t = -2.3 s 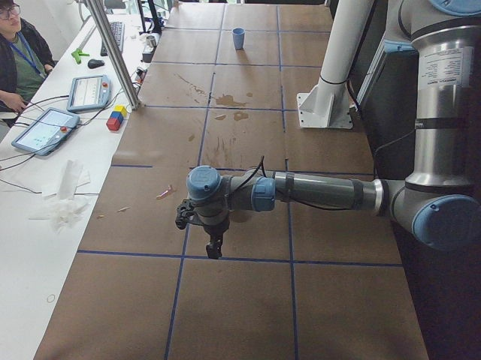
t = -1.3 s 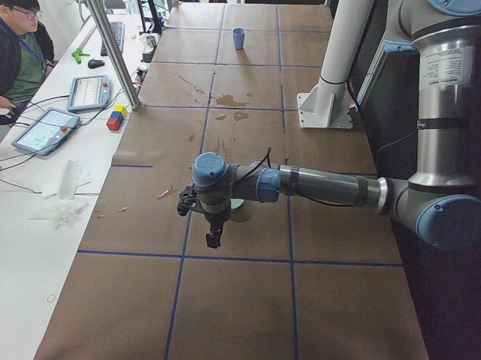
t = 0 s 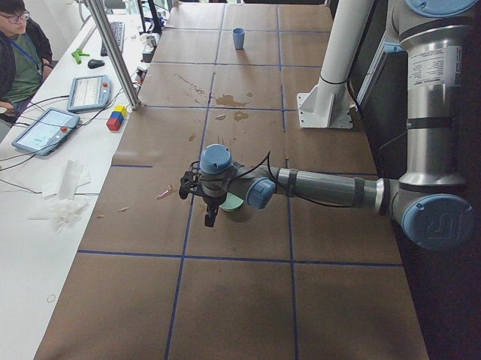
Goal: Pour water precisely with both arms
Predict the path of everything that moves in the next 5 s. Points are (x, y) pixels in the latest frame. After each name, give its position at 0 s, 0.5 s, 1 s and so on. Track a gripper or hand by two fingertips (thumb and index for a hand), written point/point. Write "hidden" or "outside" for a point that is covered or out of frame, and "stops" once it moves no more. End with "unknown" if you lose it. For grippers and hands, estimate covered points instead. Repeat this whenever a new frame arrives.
light green bowl: (230, 201) (230, 201) (230, 200) (229, 198) (228, 195) (225, 152) (224, 121) (227, 116) (231, 111) (234, 107) (234, 107)
hand on the left: (13, 106)/(13, 112) (12, 104)/(12, 109) (15, 97)/(14, 101) (23, 81)/(20, 81) (31, 65)/(26, 61) (44, 62)/(44, 63) (52, 61)/(57, 64) stops
hand on the right: (44, 74)/(45, 79) (44, 74)/(45, 79) (41, 67)/(41, 73) (29, 46)/(29, 54) (17, 25)/(17, 35) (25, 25)/(24, 31) (30, 25)/(28, 29) (28, 25)/(27, 29) stops
robot's left gripper: (211, 223)/(217, 201) (223, 219)/(224, 198) (231, 219)/(231, 199) (233, 214)/(233, 207) (231, 202)/(231, 201) (223, 163)/(223, 162) (230, 126)/(230, 125) (233, 114)/(233, 114) (237, 115)/(236, 114) (238, 116)/(237, 113) (236, 119)/(234, 105)

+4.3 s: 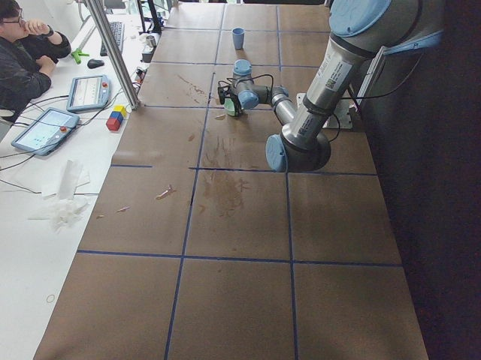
hand on the left: (50, 61)/(55, 64) (50, 62)/(55, 65) (50, 62)/(55, 66) (50, 62)/(55, 66) (50, 62)/(55, 66) (50, 62)/(55, 66) (50, 62)/(55, 66) (50, 62)/(55, 66) (50, 62)/(55, 66) (35, 55)/(30, 56) (23, 49)/(12, 48)
hand on the right: (26, 25)/(24, 29) (26, 24)/(24, 28) (26, 25)/(23, 28) (26, 27)/(23, 30) (27, 27)/(23, 31) (27, 28)/(24, 31) (27, 26)/(24, 29) (26, 21)/(22, 21) (24, 16)/(20, 13) (37, 45)/(33, 47) (45, 63)/(42, 69)
robot's left gripper: (237, 116)/(237, 114) (237, 118)/(235, 106) (234, 122)/(233, 108) (232, 130)/(233, 115) (229, 135)/(232, 120) stops
robot's right gripper: (245, 2)/outside (245, 1)/outside (244, 1)/outside (243, 2)/outside (238, 8)/(237, 3) (241, 20)/(241, 14) (247, 29)/(247, 23) (247, 36)/(247, 29) (248, 42)/(247, 35) (245, 43)/(245, 35) (243, 43)/(243, 36)

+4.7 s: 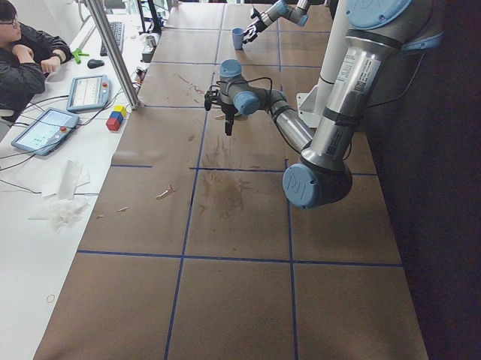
hand on the left: (27, 51)/(15, 49) (21, 48)/(10, 47) (14, 45)/(5, 44) (10, 43)/(2, 42) stops
robot's right gripper: (244, 43)/(244, 36) (243, 44)/(242, 36) (241, 44)/(241, 37) (241, 44)/(240, 37) (240, 45)/(240, 37) (240, 44)/(239, 37) (238, 43)/(238, 36) (237, 43)/(237, 36) (236, 42)/(236, 35) (234, 39)/(234, 33) (232, 38)/(229, 30)

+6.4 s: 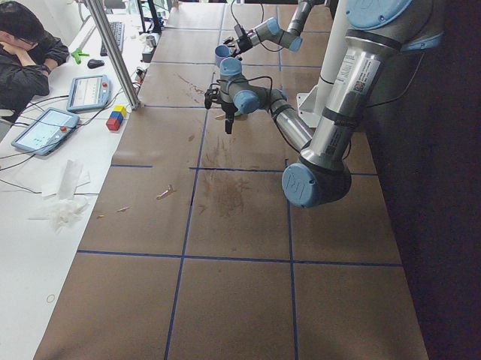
robot's right gripper: (223, 64)/(219, 53) (227, 73)/(222, 59) (226, 78)/(222, 64) (225, 83)/(220, 69) stops

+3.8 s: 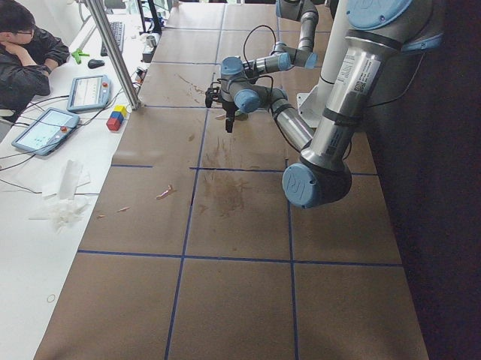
hand on the left: (11, 44)/(1, 42) (11, 44)/(1, 42) (11, 44)/(1, 42) (12, 43)/(3, 40) (15, 39)/(10, 35) (18, 36)/(16, 29) (14, 33)/(15, 22) (9, 32)/(11, 17) (6, 32)/(9, 18) stops
robot's right gripper: (228, 81)/(223, 68) (228, 82)/(223, 68) (228, 81)/(223, 68) (228, 81)/(223, 68) (228, 81)/(223, 68) (228, 81)/(223, 67) (229, 79)/(224, 64) (229, 73)/(225, 60) (229, 63)/(226, 52) (228, 52)/(227, 44) (231, 41)/(231, 33)

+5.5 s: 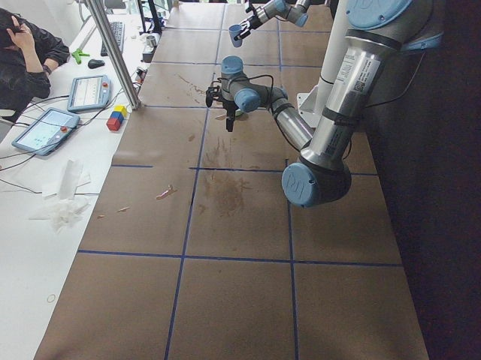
robot's right gripper: (235, 39)/(235, 33) (233, 37)/(233, 31) (231, 36)/(232, 30) (233, 37)/(233, 30) (233, 37)/(233, 30) (233, 37)/(233, 30) (234, 36)/(234, 29) (236, 36)/(235, 29) (240, 36)/(239, 31) (247, 32)/(245, 27) (256, 29)/(253, 24)

